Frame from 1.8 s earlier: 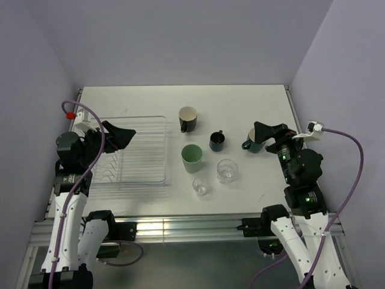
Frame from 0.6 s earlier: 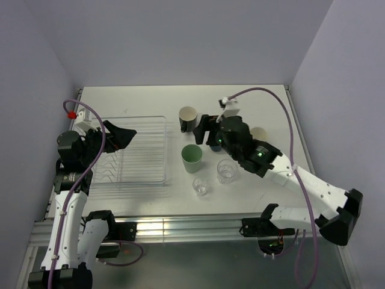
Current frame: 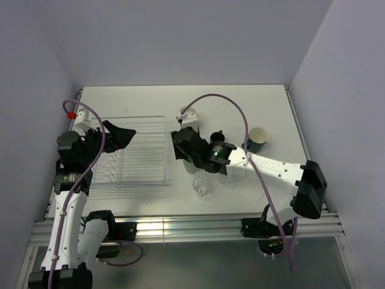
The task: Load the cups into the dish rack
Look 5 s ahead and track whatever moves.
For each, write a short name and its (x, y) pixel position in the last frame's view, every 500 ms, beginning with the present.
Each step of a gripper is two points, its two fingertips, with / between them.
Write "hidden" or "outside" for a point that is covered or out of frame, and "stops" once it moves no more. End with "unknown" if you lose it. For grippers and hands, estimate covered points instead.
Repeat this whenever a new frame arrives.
light green cup: (192, 158) (192, 158) (192, 158) (192, 158) (193, 147) (187, 133) (170, 131) (163, 127) (159, 121) (148, 108) (141, 112)
robot's left gripper: (120, 134)/(134, 130) (119, 134)/(134, 130) (120, 134)/(134, 130) (120, 135)/(134, 130) (120, 135)/(134, 130) (125, 127)/(137, 126) (148, 129)/(156, 130) (156, 128)/(163, 132) (156, 129)/(161, 131) (137, 108)/(148, 108) (131, 122)/(146, 119)
robot's right gripper: (177, 147)/(188, 143) (179, 154)/(187, 152) (179, 158)/(185, 155) (180, 158)/(185, 156) (187, 148)/(187, 148) (193, 126)/(193, 126) (178, 121)/(178, 121) (173, 120)/(173, 120) (175, 119)/(175, 119) (200, 115)/(206, 119) (212, 119)/(223, 123)

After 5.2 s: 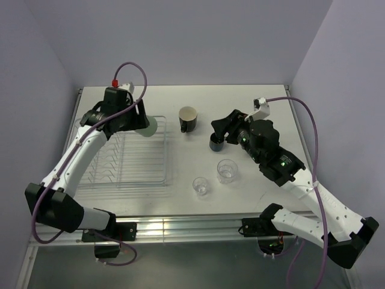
light green cup: (142, 122) (149, 135) (152, 133) (154, 133) stops
large black mug: (188, 119) (188, 119) (188, 119) (188, 119) (188, 119) (188, 119) (188, 119) (188, 119) (187, 120) (195, 116) (206, 116)
robot's left gripper: (132, 126)/(148, 124) (138, 134)/(153, 134) (144, 134)/(159, 135) (144, 134)/(162, 134) (141, 127)/(162, 127) (126, 105)/(150, 101) (116, 107)/(141, 102) (117, 111)/(141, 106) (117, 113)/(141, 109) (122, 115)/(146, 111) (140, 117)/(158, 113)
robot's right gripper: (213, 122)/(225, 125) (214, 121)/(226, 124) (215, 123)/(227, 125) (214, 123)/(226, 126) (211, 124)/(224, 126) (186, 101)/(199, 101) (175, 110)/(185, 108) (175, 116)/(184, 115) (179, 119)/(180, 119) (184, 117)/(184, 117) (208, 107)/(208, 107)

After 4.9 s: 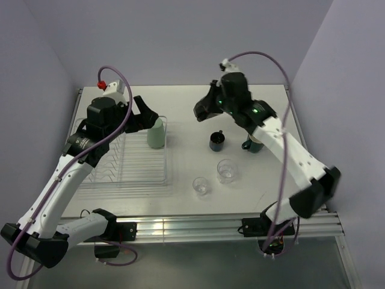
large black mug: (208, 108) (201, 131) (195, 126) (191, 125) (186, 125) (184, 125) (182, 125) (171, 123) (137, 104) (129, 118) (125, 130)
robot's left gripper: (136, 118)/(157, 114) (158, 117)/(170, 114) (171, 126)/(177, 123) (178, 125)/(179, 124) (183, 125)/(184, 124) (183, 125)/(183, 123) (182, 126)/(182, 124) (172, 125)/(174, 122) (123, 107)/(136, 100) (110, 128)/(128, 122) (112, 132)/(131, 129)
robot's right gripper: (203, 103)/(203, 103) (204, 130)/(204, 129) (202, 122)/(202, 122) (199, 119)/(199, 119) (195, 121)/(195, 121) (192, 123)/(192, 123) (192, 122)/(193, 122) (198, 119)/(201, 118) (206, 119)/(211, 120) (203, 120)/(208, 121) (202, 120)/(208, 120)

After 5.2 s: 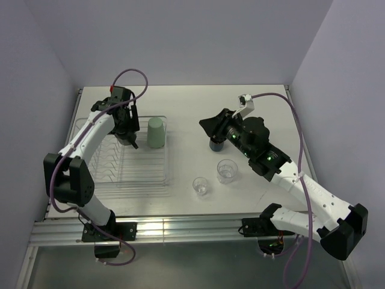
large black mug: (126, 133) (128, 138) (128, 139) (129, 138) (129, 138) (130, 137) (130, 137) (131, 136) (132, 135) stops
dark teal mug: hidden hidden hidden hidden hidden (256, 140) hidden (256, 140) (256, 140) (256, 140) (251, 133)
robot's left gripper: (114, 133)/(133, 131) (117, 139)/(135, 137) (117, 138)/(136, 137) (118, 138)/(136, 136) (117, 137)/(138, 135) (117, 134)/(137, 132) (109, 121)/(131, 117) (109, 112)/(132, 106) (112, 116)/(134, 110) (112, 116)/(135, 111) (116, 117)/(137, 112)
robot's right gripper: (201, 121)/(206, 121) (199, 122)/(205, 122) (199, 121)/(205, 122) (198, 122)/(204, 123) (196, 124)/(202, 124) (195, 124)/(202, 124) (216, 117)/(227, 120) (249, 122)/(258, 126) (247, 130)/(255, 133) (248, 134)/(250, 135) (248, 127)/(249, 127)

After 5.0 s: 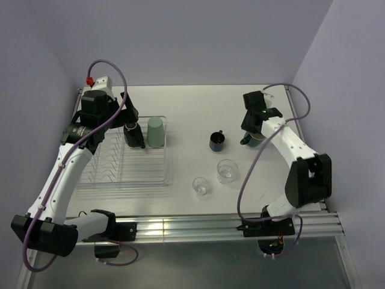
dark teal mug: (254, 134) (206, 121) (184, 128) (181, 125) (177, 125) (173, 128) (173, 127) (172, 127) (158, 124) (136, 127) (135, 136)
robot's left gripper: (115, 117)/(137, 112) (135, 113)/(152, 110) (155, 121)/(164, 119) (162, 119)/(164, 119) (172, 125)/(173, 126) (174, 126)/(175, 127) (174, 125)/(175, 126) (171, 126)/(173, 125) (151, 117)/(156, 115) (121, 125)/(137, 121) (125, 136)/(144, 135)
robot's right gripper: (248, 129)/(249, 129) (203, 117)/(203, 117) (188, 123)/(188, 122) (187, 120)/(187, 119) (182, 121)/(182, 121) (178, 124)/(178, 124) (178, 123)/(178, 123) (180, 117)/(181, 117) (186, 116)/(190, 116) (196, 118)/(202, 119) (196, 122)/(202, 123)

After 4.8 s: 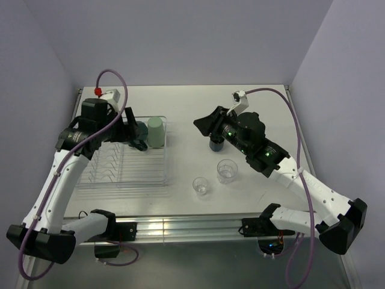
dark teal mug: (133, 134) (139, 139) (147, 147) (152, 149) stops
robot's left gripper: (121, 133)/(140, 131) (129, 139)/(148, 139) (140, 147)/(158, 149) (142, 147)/(161, 149) (142, 147)/(160, 150) (142, 147)/(160, 150) (143, 148)/(161, 150) (142, 147)/(162, 150) (142, 145)/(163, 147) (140, 140)/(162, 142) (140, 137)/(162, 138)
robot's right gripper: (195, 121)/(201, 122) (197, 123)/(204, 124) (197, 123)/(204, 124) (199, 125)/(206, 125) (198, 125)/(205, 126) (198, 126)/(205, 126) (197, 126)/(204, 127) (195, 126)/(204, 126) (194, 125)/(203, 126) (194, 125)/(203, 126) (201, 126)/(211, 127)

